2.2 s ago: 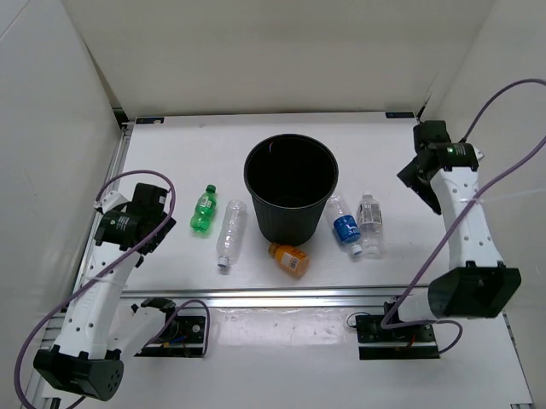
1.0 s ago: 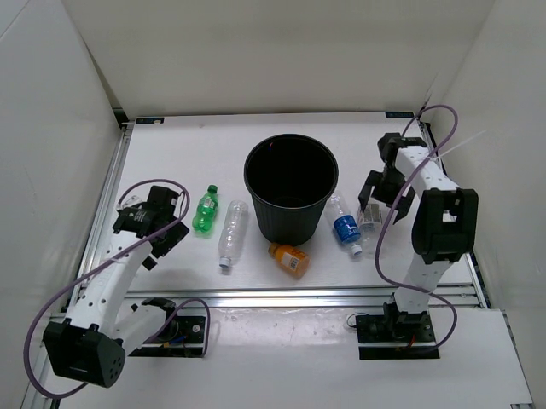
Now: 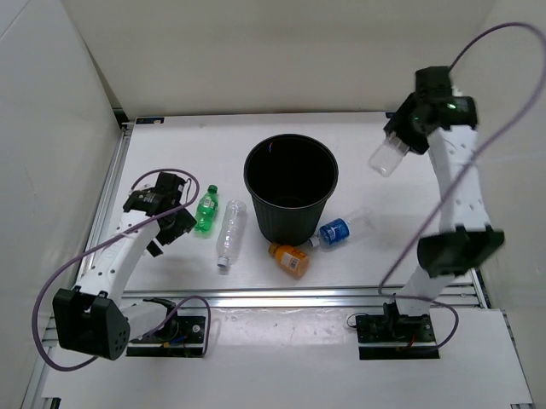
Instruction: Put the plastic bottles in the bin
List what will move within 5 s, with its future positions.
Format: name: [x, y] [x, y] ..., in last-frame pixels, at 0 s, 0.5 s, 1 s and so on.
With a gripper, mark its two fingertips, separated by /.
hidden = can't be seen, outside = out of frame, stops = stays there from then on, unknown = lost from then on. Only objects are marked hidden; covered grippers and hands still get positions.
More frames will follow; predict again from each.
green plastic bottle: [206, 210] [205, 210] [205, 210] [217, 187] [231, 160] [245, 132] [276, 160] [296, 192] [303, 203] stops
clear bottle with white label: [394, 149] [346, 168] [292, 201] [290, 202] [290, 202] [290, 202] [288, 202] stops
clear bottle with blue label: [344, 228] [347, 238] [351, 245] [352, 245] [352, 245] [352, 245] [351, 244] [351, 243] stops
robot's left gripper: [161, 250]/[186, 232] [169, 237]/[193, 220] [183, 213]/[208, 200] [192, 223]/[217, 214] [190, 198]/[207, 188] [234, 148]/[255, 139] [259, 153]/[291, 152] [181, 189]/[209, 171] [178, 222]/[204, 205] [183, 225]/[211, 210] [181, 226]/[209, 212]
robot's right gripper: [389, 136]/[408, 149] [301, 114]/[328, 120] [314, 124]/[344, 128] [328, 132]/[360, 135] [331, 142]/[363, 145] [332, 144]/[364, 150] [356, 165]/[383, 181] [341, 212]/[369, 227] [357, 238]/[385, 231] [348, 240]/[364, 222] [345, 248]/[360, 230]

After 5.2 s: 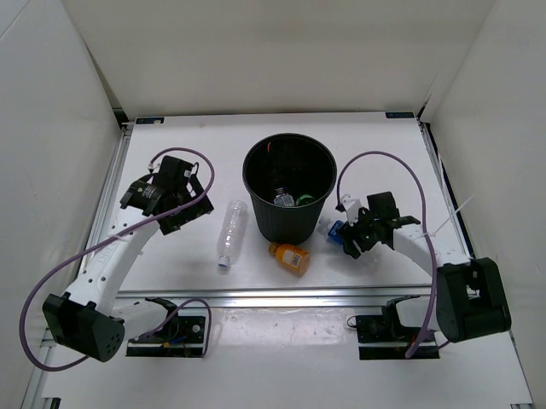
clear unlabelled bottle: [231, 233] [231, 233] [231, 233] [231, 233] [231, 233] [231, 233] [230, 234] [208, 186] [231, 129] [290, 150] [293, 170]
clear bottle with blue label: [348, 239] [360, 226] [374, 184] [338, 148] [278, 177] [276, 182] stops
robot's left gripper: [180, 226]/[208, 211] [178, 226]/[207, 211] [178, 232]/[206, 218] [184, 233]/[211, 219] [198, 222]/[226, 215] [215, 221]/[242, 216] [222, 234]/[242, 230] [192, 209]/[214, 203] [211, 121]/[237, 111] [282, 129]/[314, 126] [197, 134]/[229, 118]
robot's right gripper: [345, 250]/[359, 237] [361, 232]/[379, 226] [358, 195]/[378, 198] [323, 130]/[344, 127] [287, 146]/[314, 132] [315, 145]/[346, 131] [329, 149]/[361, 136] [330, 154]/[363, 143] [337, 151]/[371, 145] [346, 150]/[382, 146] [343, 187]/[375, 178]

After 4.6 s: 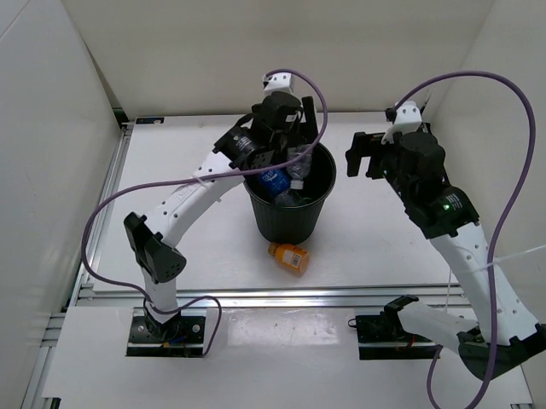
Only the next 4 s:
clear unlabelled bottle: [299, 155] [292, 173] [292, 173] [292, 173] [290, 167] [288, 161] stops
clear bottle with blue label: [277, 184] [276, 185] [276, 185] [276, 185] [274, 179] [273, 173] stops
orange plastic bottle: [289, 258] [289, 258] [289, 258] [289, 258] [289, 258] [290, 254] [295, 248] [292, 194] [305, 178]
black bin: [290, 187] [290, 187] [290, 187] [290, 187] [287, 182] [285, 177] stops
robot's left gripper: [282, 131]/[314, 128] [178, 145]/[208, 126] [169, 209]/[194, 188] [163, 218]/[189, 198] [164, 224]/[190, 205] [163, 225]/[190, 206] [163, 225]/[190, 206] [167, 229]/[192, 209] [169, 222]/[195, 202]
robot's right gripper: [348, 152]/[384, 148] [339, 202]/[369, 191] [320, 270]/[335, 246] [304, 285]/[315, 258] [289, 265]/[304, 241] [290, 262]/[303, 244] [296, 259]/[306, 244] [297, 228]/[310, 208] [283, 161]/[308, 142]

